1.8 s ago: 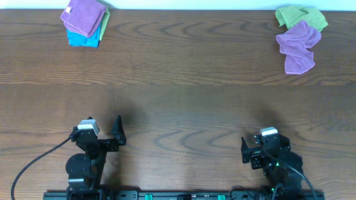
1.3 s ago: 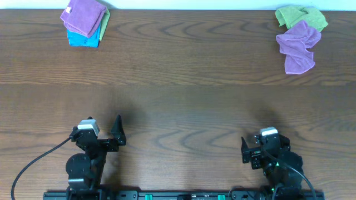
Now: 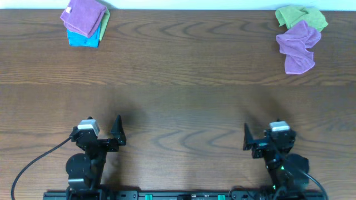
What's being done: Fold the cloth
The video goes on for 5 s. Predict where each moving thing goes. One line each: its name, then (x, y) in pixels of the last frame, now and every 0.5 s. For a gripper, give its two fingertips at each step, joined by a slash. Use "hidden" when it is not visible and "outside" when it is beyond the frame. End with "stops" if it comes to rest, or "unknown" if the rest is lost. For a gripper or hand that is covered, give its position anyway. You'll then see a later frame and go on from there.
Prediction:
right gripper: (246, 123)/(278, 119) (281, 103)/(316, 115) (301, 87)/(323, 92) (303, 63)/(317, 60) (304, 49)/(316, 46) (295, 56)/(306, 49) (306, 63)/(313, 55) (307, 64)/(312, 56) (305, 65)/(309, 58) (303, 64)/(306, 59) (303, 58)/(305, 56)

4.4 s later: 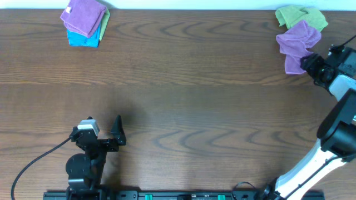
purple cloth: (298, 46) (298, 46) (295, 41) (241, 49) (202, 58) (221, 78) (240, 97) (219, 109) (212, 111) stops
right gripper: (303, 64)/(306, 58) (305, 64)/(306, 62) (296, 33)/(298, 31) (248, 38)/(249, 35) (212, 45)/(213, 42) (223, 65)/(225, 63) (234, 85)/(237, 83) (208, 94)/(218, 87) (214, 105)/(225, 97) (215, 109)/(224, 102) (211, 112)/(220, 105)

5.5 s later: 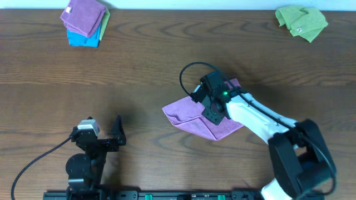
purple cloth: (211, 111) (211, 110) (211, 110) (208, 105) (204, 99) (201, 95) (200, 95) (200, 95) (200, 95) (202, 95) (209, 94)
right gripper: (207, 115)/(216, 108) (207, 113)/(214, 109) (209, 111)/(211, 109) (204, 96)/(206, 94) (199, 82)/(202, 80) (199, 74)/(202, 71) (211, 87)/(219, 82) (210, 88)/(218, 83) (212, 89)/(216, 87) (217, 82)/(220, 80) (228, 71)/(230, 70)

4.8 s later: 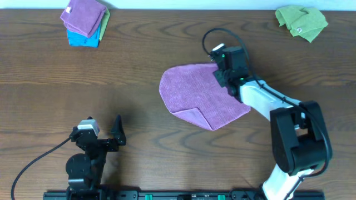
purple cloth: (202, 94) (219, 94) (222, 93) stops
left gripper: (90, 117)/(119, 115) (90, 117)/(119, 115) (90, 117)/(119, 115) (90, 117)/(119, 115) (90, 117)/(119, 115) (90, 117)/(119, 115) (102, 119)/(122, 113) (119, 120)/(134, 118) (142, 111)/(156, 116) (173, 87)/(186, 99) (184, 85)/(196, 98)
right gripper: (220, 77)/(222, 76) (240, 62)/(242, 61) (234, 65)/(248, 62) (219, 83)/(237, 78) (221, 96)/(238, 89) (227, 108)/(244, 98) (228, 125)/(247, 114) (228, 132)/(251, 119) (236, 131)/(264, 118) (255, 122)/(290, 114) (270, 126)/(310, 123)

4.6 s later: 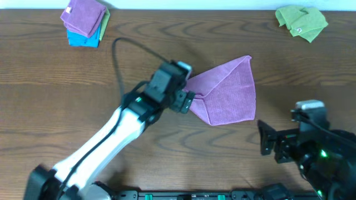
purple cloth: (222, 93) (222, 93) (222, 93) (222, 93) (222, 93) (222, 93) (222, 93) (222, 93) (222, 93) (215, 87) (204, 81)
left gripper: (179, 82)/(192, 96) (186, 86)/(197, 99) (192, 89)/(202, 102) (194, 89)/(202, 101) (194, 88)/(201, 99) (193, 87)/(200, 98) (193, 87)/(199, 97) (195, 88)/(198, 93) (195, 88)/(197, 90) (183, 68)/(185, 70) (167, 57)/(169, 60)
right gripper: (259, 120)/(295, 113) (273, 128)/(314, 126) (286, 136)/(333, 139) (286, 140)/(330, 141) (285, 141)/(329, 142) (285, 141)/(329, 143) (285, 142)/(328, 143) stops

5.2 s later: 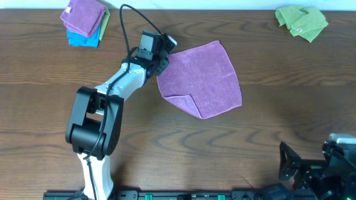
left gripper: (160, 57)/(162, 59) (170, 69)/(176, 75) (179, 81)/(189, 91) (187, 90)/(198, 101) (188, 91)/(197, 100) (187, 91)/(194, 98) (187, 91)/(193, 97) (189, 93)/(192, 96) stops
right gripper: (282, 142)/(326, 142) (283, 143)/(326, 143) (284, 143)/(325, 143) (285, 145)/(324, 145) stops

